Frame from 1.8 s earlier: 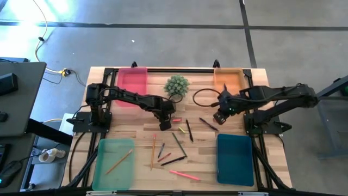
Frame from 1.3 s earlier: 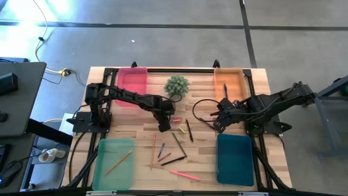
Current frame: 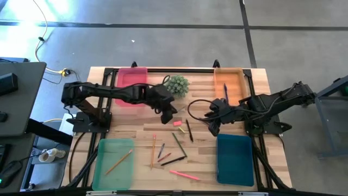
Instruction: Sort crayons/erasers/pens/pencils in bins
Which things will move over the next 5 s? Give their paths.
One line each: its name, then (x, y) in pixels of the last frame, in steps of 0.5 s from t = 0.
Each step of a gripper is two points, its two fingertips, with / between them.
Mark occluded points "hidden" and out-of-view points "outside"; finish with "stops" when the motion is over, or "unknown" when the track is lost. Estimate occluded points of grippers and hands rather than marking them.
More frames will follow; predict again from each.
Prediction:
gray crayon: (181, 109) (186, 114) (189, 115) (190, 111) (190, 108) (190, 107) (199, 114) (207, 120) hidden hidden hidden
robot's left gripper: (177, 112)/(177, 112) (186, 115)/(186, 115) (187, 117)/(187, 117) (189, 111)/(189, 111) (189, 110)/(189, 110) (189, 110)/(189, 110) (186, 108)/(187, 113) (180, 110)/(181, 115) (178, 110)/(179, 115) (176, 110)/(177, 115) (165, 116)/(166, 120)
robot's right gripper: (203, 119)/(205, 116) (198, 116)/(199, 112) (195, 114)/(196, 110) (193, 111)/(194, 107) (191, 106)/(192, 104) (192, 106)/(192, 105) (196, 109)/(196, 109) (213, 126)/(213, 126) (227, 130)/(227, 130) (226, 146)/(227, 145) (226, 155)/(226, 155)

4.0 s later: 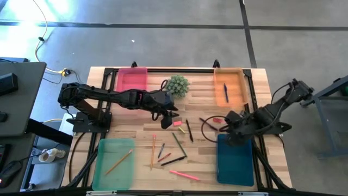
orange pencil: (153, 152) (153, 152) (153, 152) (153, 152) (153, 152) (153, 152) (152, 152) (150, 150) (142, 145) (134, 140) (125, 145)
robot's left gripper: (178, 110)/(179, 115) (176, 110)/(177, 115) (165, 116)/(166, 120) (157, 125)/(160, 128) (152, 129)/(156, 132) (151, 134)/(156, 137) (151, 137)/(156, 139) (154, 137)/(155, 137) (156, 135)/(156, 135) (149, 124)/(149, 124) (130, 131)/(130, 132)
robot's right gripper: (227, 130)/(227, 130) (226, 146)/(227, 145) (226, 155)/(226, 155) (225, 156)/(228, 154) (220, 147)/(223, 146) (216, 129)/(217, 127) (216, 128)/(217, 125) (216, 128)/(217, 125) (216, 127)/(217, 124) (216, 125)/(217, 122) (214, 117)/(216, 114)

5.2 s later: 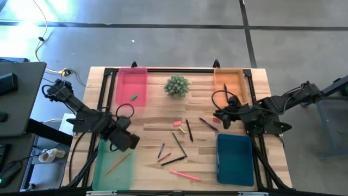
orange pencil: (121, 150) (117, 155) (117, 159) (119, 161) (124, 165) stops
robot's left gripper: (128, 138)/(128, 139) (123, 143)/(124, 143) (120, 147)/(121, 148) (120, 150)/(123, 152) (121, 151)/(125, 154) (134, 139)/(137, 142) (142, 135)/(144, 138) stops
robot's right gripper: (213, 114)/(215, 111) (212, 110)/(214, 107) (222, 113)/(224, 110) (223, 119)/(225, 115) (224, 121)/(225, 117) (222, 119)/(223, 115) (219, 122)/(220, 117) (215, 124)/(216, 118) (216, 122)/(217, 117) stops

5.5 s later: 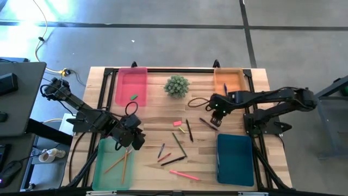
red eraser: hidden hidden (190, 91) (186, 89) (174, 87) (166, 89) (165, 89) (165, 89) (164, 90) (164, 91) hidden
robot's left gripper: (143, 131)/(146, 135) (150, 122)/(153, 126) (157, 111)/(160, 115) (163, 96)/(166, 101) (164, 91)/(167, 96) (163, 89)/(167, 94) (164, 89)/(167, 94) (165, 88)/(167, 91) (166, 89)/(166, 89) (163, 92)/(163, 92) (148, 84)/(149, 84)
robot's right gripper: (213, 116)/(213, 115) (196, 105)/(196, 104) (191, 94)/(191, 93) (187, 87)/(187, 86) (174, 86)/(174, 86) (164, 88)/(165, 87) (165, 88)/(166, 87) (165, 88)/(166, 87) (165, 88)/(166, 87) (164, 91)/(167, 87) (171, 91)/(175, 86)

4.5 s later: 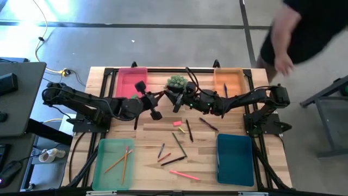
red eraser: (164, 91) hidden hidden hidden hidden hidden hidden (139, 94) (139, 94) hidden hidden
robot's left gripper: (163, 92)/(163, 92) (148, 84)/(149, 84) (137, 88)/(137, 88) (135, 90)/(135, 90) (134, 91)/(135, 91) (133, 89)/(136, 92) (132, 89)/(135, 93) (129, 91)/(131, 94) (139, 88)/(141, 90) (148, 92)/(149, 93) (149, 93)/(150, 94)
robot's right gripper: (164, 91)/(167, 87) (171, 91)/(175, 86) (184, 93)/(189, 87) (194, 105)/(198, 99) (195, 108)/(199, 103) (195, 108)/(199, 103) (193, 106)/(196, 101) (191, 100)/(195, 96) (201, 114)/(205, 109) (206, 123)/(210, 117) (211, 127)/(215, 122)

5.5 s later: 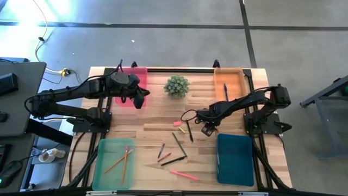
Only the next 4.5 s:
dark purple pen: (209, 124) (209, 124) (209, 124) (209, 120) (212, 96) (224, 78) (226, 83) (227, 89) stops
robot's right gripper: (210, 128)/(213, 124) (212, 128)/(213, 126) (212, 126)/(212, 126) (210, 122)/(211, 122) (213, 101)/(213, 100) (225, 80)/(225, 80) (227, 86)/(227, 86) (226, 91)/(227, 91) stops

